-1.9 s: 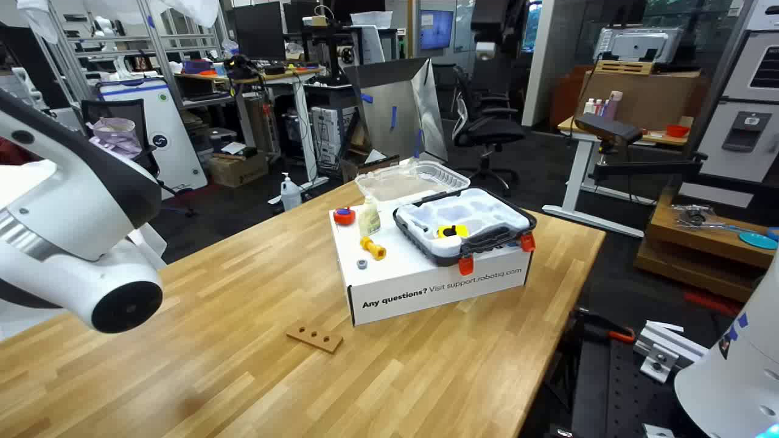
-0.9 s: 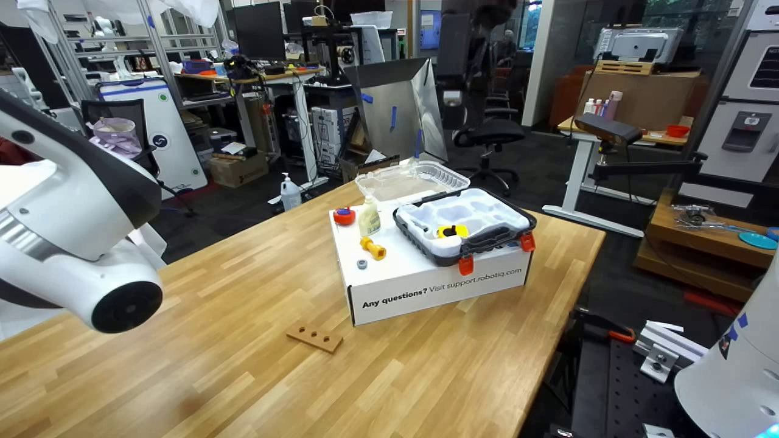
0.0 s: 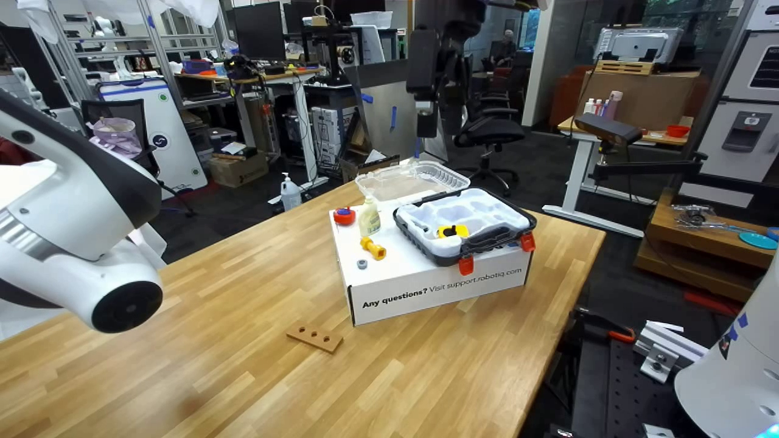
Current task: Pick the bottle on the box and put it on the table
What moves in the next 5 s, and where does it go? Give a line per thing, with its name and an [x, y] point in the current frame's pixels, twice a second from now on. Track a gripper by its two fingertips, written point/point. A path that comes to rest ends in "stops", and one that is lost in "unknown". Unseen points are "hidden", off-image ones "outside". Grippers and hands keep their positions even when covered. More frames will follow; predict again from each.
gripper: [450, 133]/[428, 136] [396, 130]/[367, 138] [380, 137]/[350, 151] [380, 137]/[350, 151] [369, 142]/[341, 157] [367, 159]/[343, 176] [367, 159]/[343, 176] [376, 166]/[366, 185] [376, 167]/[370, 185] [372, 170]/[371, 188] [366, 178]/[374, 194]

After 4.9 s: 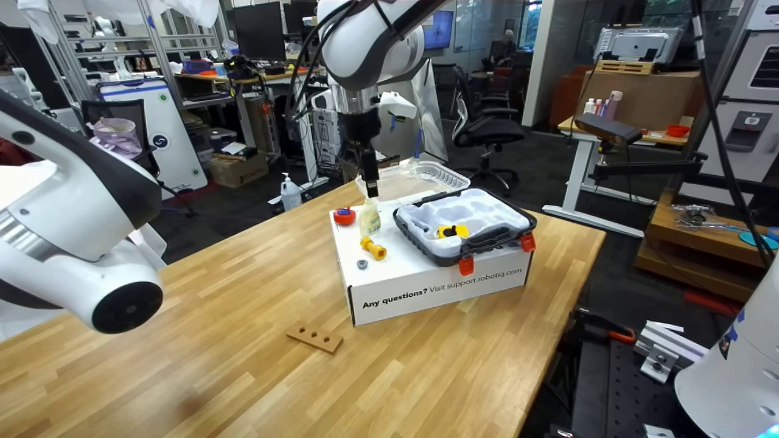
small pale yellow bottle: [369, 218] [369, 218] [369, 218] [369, 218] [369, 218] [370, 218] [372, 218] [371, 211] [367, 200] [364, 189] [368, 190]
gripper: [366, 178]/[374, 194] [366, 178]/[373, 194] [358, 174]/[370, 192] [363, 186]/[383, 200] [362, 194]/[383, 207] [363, 205]/[382, 217] [368, 211]/[377, 217] [369, 210]/[375, 214] [365, 185]/[371, 190] [362, 183]/[368, 187] [362, 175]/[370, 180]

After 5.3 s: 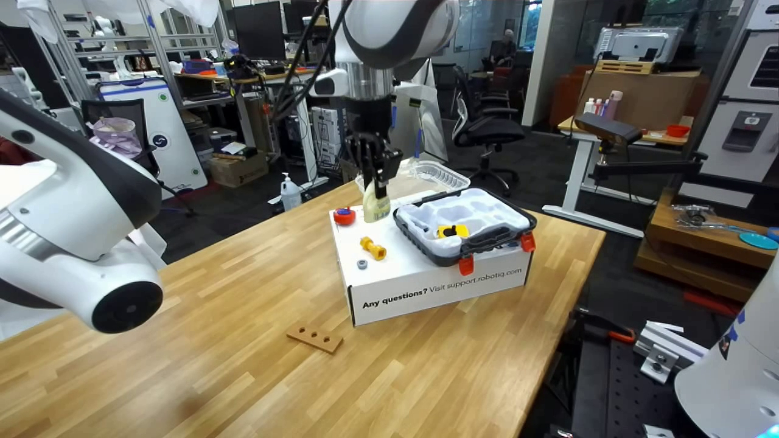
small pale yellow bottle: [376, 201] [389, 234] [362, 246] [359, 247] [376, 277] [375, 321] [374, 364] [363, 374] [351, 368] stops
gripper: [370, 190]/[380, 195] [383, 224]/[394, 230] [356, 234]/[365, 242] [353, 233]/[361, 241] [370, 262]/[378, 270] [382, 313]/[391, 323] [369, 345]/[377, 356] [357, 358]/[365, 369] [342, 350]/[350, 361] [337, 338]/[355, 364] [325, 300]/[346, 330]

